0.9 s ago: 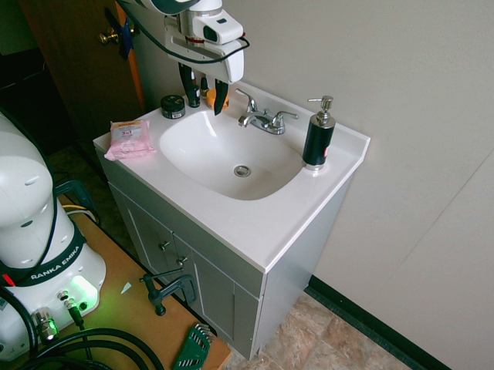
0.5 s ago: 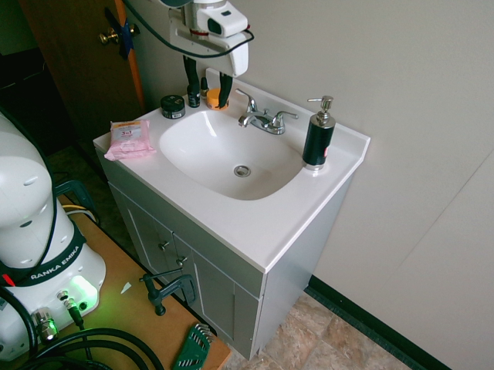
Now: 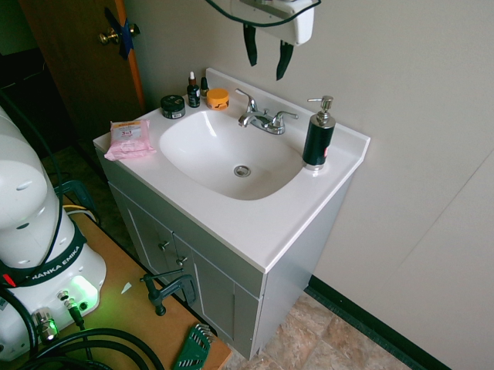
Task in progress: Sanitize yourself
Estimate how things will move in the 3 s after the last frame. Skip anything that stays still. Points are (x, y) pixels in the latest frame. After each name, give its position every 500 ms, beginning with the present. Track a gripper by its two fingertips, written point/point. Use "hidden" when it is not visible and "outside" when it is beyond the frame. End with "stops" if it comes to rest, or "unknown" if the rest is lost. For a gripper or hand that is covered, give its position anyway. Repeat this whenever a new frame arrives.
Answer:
gripper: (283, 77)/(259, 64) (321, 82)/(301, 70) (330, 95)/(322, 89) (326, 95)/(326, 95) (324, 101)/(324, 101) (328, 83)/(328, 83) (270, 69)/(270, 69)

